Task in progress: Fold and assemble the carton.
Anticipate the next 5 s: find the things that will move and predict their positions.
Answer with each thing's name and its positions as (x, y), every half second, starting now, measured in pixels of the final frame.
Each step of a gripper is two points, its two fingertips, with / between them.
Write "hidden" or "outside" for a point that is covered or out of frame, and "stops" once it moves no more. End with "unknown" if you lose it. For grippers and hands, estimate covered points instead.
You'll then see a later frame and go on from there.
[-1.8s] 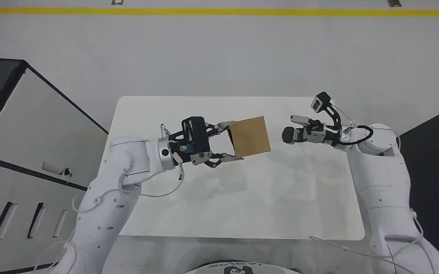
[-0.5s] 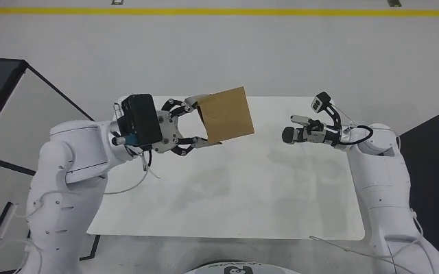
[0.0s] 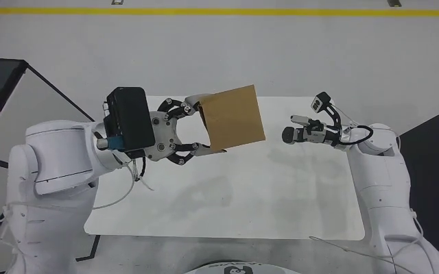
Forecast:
brown cardboard carton: (233, 118) (235, 111) (219, 109) (204, 96) (196, 99) (213, 108) (217, 105) (215, 97) (213, 95) (213, 98) (213, 101)
robot's left gripper: (216, 99)/(226, 145) (217, 95)/(228, 148) (201, 95)/(202, 148) (196, 90)/(192, 133) (183, 95)/(163, 123) (200, 102)/(212, 145) (197, 92)/(215, 136) (186, 75)/(211, 124) (202, 93)/(218, 133) (202, 99)/(216, 129) (201, 111)/(204, 113)

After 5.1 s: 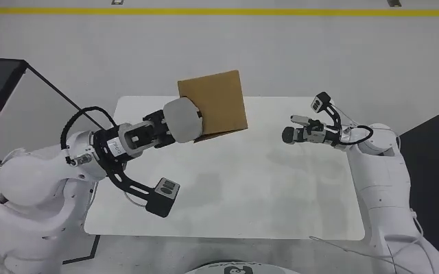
brown cardboard carton: (213, 105) (208, 104) (202, 103) (188, 101) (177, 106) (174, 108) (183, 105) (185, 98) (197, 95) (194, 92) (191, 89)
robot's left gripper: (202, 115)/(203, 113) (195, 110)/(204, 121) (184, 99)/(201, 125) (162, 90)/(195, 129) (148, 93)/(180, 136) (144, 104)/(170, 148) (160, 93)/(189, 128) (165, 86)/(194, 123) (174, 83)/(200, 121) (172, 88)/(196, 120) (171, 84)/(184, 104)

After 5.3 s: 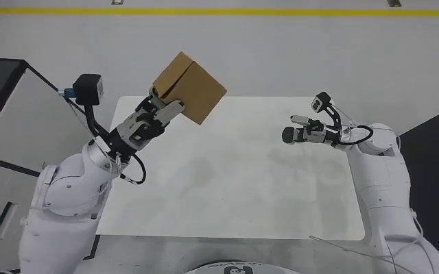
brown cardboard carton: (189, 88) (189, 92) (174, 78) (171, 77) (164, 81) (147, 73) (169, 84) (189, 97) (201, 112) (210, 121) (223, 134)
robot's left gripper: (175, 89)/(183, 101) (184, 101)/(176, 98) (179, 97)/(148, 76) (179, 98)/(143, 74) (180, 109)/(143, 81) (167, 100)/(128, 75) (178, 106)/(141, 80) (188, 113)/(169, 96) (191, 112)/(188, 114) (199, 120)/(201, 129) (214, 124)/(221, 146)

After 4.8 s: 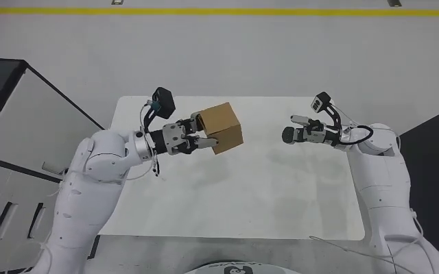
brown cardboard carton: (221, 128) (226, 142) (226, 152) (228, 157) (230, 159) (232, 162) (233, 163) stops
robot's left gripper: (209, 119)/(218, 139) (217, 132)/(222, 154) (217, 142)/(221, 164) (220, 158)/(223, 179) (221, 159)/(224, 180) (226, 152)/(227, 173) (225, 152)/(227, 172) (226, 151)/(228, 172) (229, 154)/(230, 174) stops

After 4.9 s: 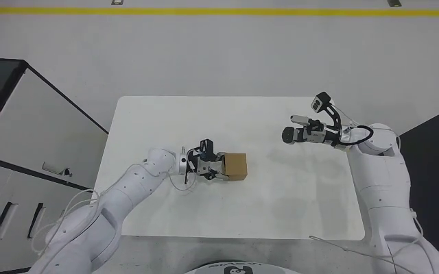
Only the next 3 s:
robot's left gripper: (228, 157)/(229, 176) (221, 148)/(223, 183) (215, 139)/(217, 177) (197, 135)/(198, 180) (174, 132)/(180, 182) (168, 130)/(177, 180) (168, 130)/(177, 180)

